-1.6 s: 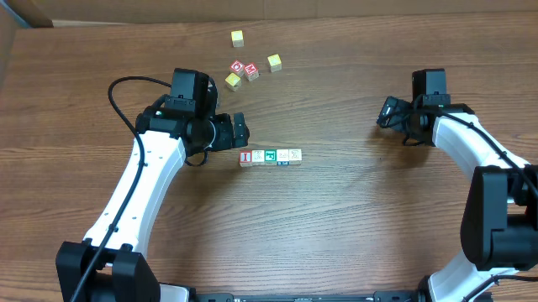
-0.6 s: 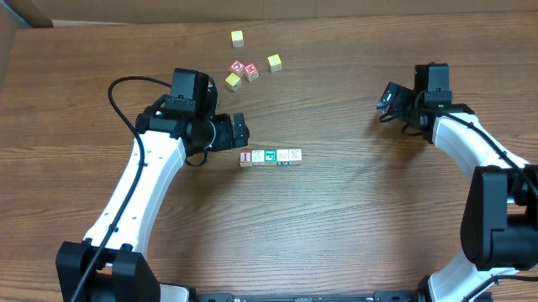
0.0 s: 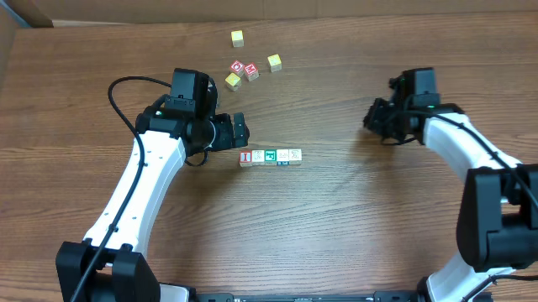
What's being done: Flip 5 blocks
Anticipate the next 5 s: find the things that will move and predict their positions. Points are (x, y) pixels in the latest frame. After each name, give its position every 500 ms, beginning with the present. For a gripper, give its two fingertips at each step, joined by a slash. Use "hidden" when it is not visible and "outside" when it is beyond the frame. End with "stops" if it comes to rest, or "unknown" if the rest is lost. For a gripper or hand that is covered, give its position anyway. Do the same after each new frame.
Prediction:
robot's left gripper: (207, 142)/(245, 134) (207, 142)/(245, 134) (226, 128)/(227, 127) (211, 137)/(211, 137) (219, 147)/(219, 147) (229, 153)/(230, 153) stops
robot's right gripper: (361, 120)/(361, 120) (323, 137)/(323, 137) (328, 142)/(328, 142) (331, 139)/(331, 139) (330, 140)/(330, 140) (322, 141)/(322, 141) (315, 144)/(315, 144) (314, 146)/(314, 146) (312, 147)/(312, 147) (303, 150)/(303, 150) (304, 151)/(304, 151)

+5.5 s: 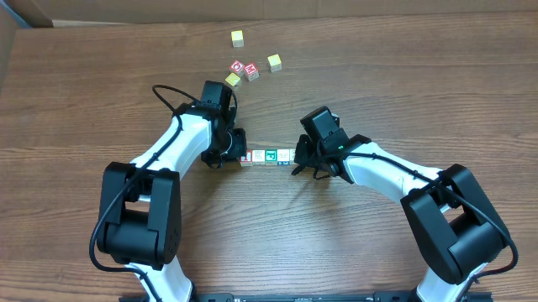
green letter block: (271, 157) (270, 158) (268, 160) (265, 163) (264, 165) (264, 166) (263, 168) (259, 171) (257, 175) stops
white block with blue side: (283, 157) (283, 159) (281, 161) (277, 165) (276, 169) (275, 172) (273, 174) (267, 180) (262, 185) (258, 187) (255, 188)
white picture block: (296, 157) (295, 159) (293, 163) (289, 167) (288, 172) (287, 177) (283, 181) (276, 189) (268, 197) (262, 199) (257, 200)
robot's left gripper: (237, 156)/(237, 156) (237, 155)/(237, 155) (235, 155)/(236, 155) (233, 155)/(233, 155) (233, 154)/(234, 154) (234, 151)/(234, 151) (235, 149)/(235, 149) (237, 146)/(237, 146) (241, 145)/(241, 145) (243, 143)/(243, 143) (247, 143)/(247, 143)
robot's right gripper: (303, 153)/(303, 153) (303, 155)/(303, 155) (300, 160)/(300, 160) (296, 166)/(296, 166) (296, 175)/(296, 175) (295, 179)/(295, 179) (290, 187)/(290, 187) (280, 199)/(280, 199) (273, 208)/(273, 208) (266, 210)/(266, 210) (261, 212)/(262, 213)

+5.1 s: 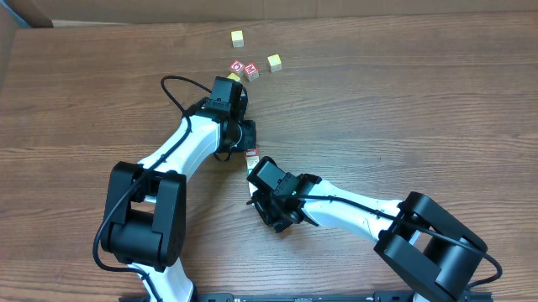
robot's left gripper: (247, 142)/(247, 142) (248, 143)/(248, 143) (247, 138)/(247, 138) (246, 133)/(246, 133) (218, 145)/(219, 145) (203, 165)/(222, 162) (196, 168)/(228, 165) (189, 158)/(223, 152) (176, 153)/(219, 144) (169, 158)/(211, 146) (169, 158)/(211, 146)
robot's right gripper: (261, 212)/(262, 213) (258, 214)/(259, 215) (260, 215)/(261, 217) (271, 224)/(272, 226) (286, 212)/(289, 215) (274, 173)/(304, 181) (289, 185)/(308, 184) (294, 186)/(307, 183) (269, 211)/(300, 193) stops

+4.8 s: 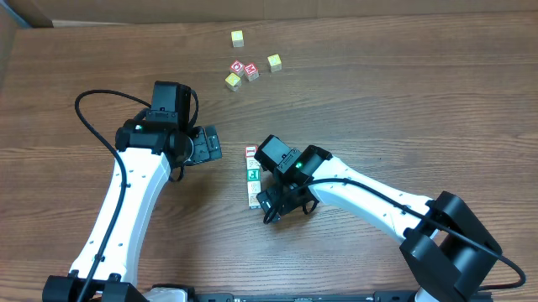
robot's left gripper: (169, 158)/(211, 146) (169, 158)/(211, 146) (169, 158)/(211, 146) (168, 156)/(210, 145) (148, 151)/(195, 137) (145, 152)/(193, 138) (148, 178)/(194, 165) (133, 139)/(181, 135) (116, 161)/(165, 168) (134, 165)/(179, 169) (146, 173)/(186, 168)

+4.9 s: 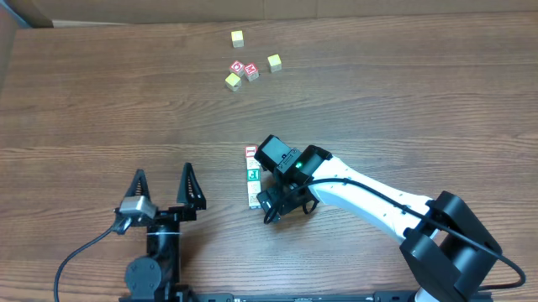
robot's left gripper: (142, 170)/(183, 166) (150, 179)/(195, 176) stops
robot's right gripper: (269, 211)/(302, 191) (269, 211)/(302, 191) (269, 211)/(302, 191) (269, 211)/(302, 191) (274, 206)/(306, 184) (276, 204)/(308, 180) (263, 191)/(295, 168) (250, 178)/(281, 155) (249, 152)/(282, 123) (321, 105)/(369, 82) (403, 134)/(464, 116)

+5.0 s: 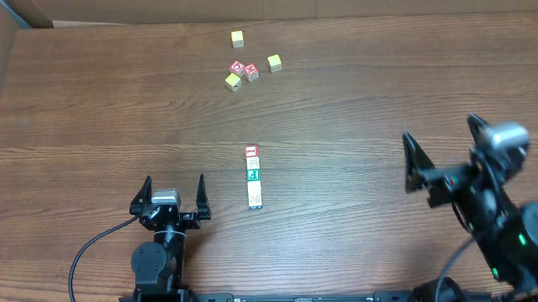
robot's right gripper: (403, 134)/(464, 116) (454, 174)/(531, 147) (471, 211)/outside (441, 198)/(513, 174) (413, 180)/(474, 160) (396, 173)/(449, 156) (380, 179)/(423, 164) (384, 176)/(429, 164) stops

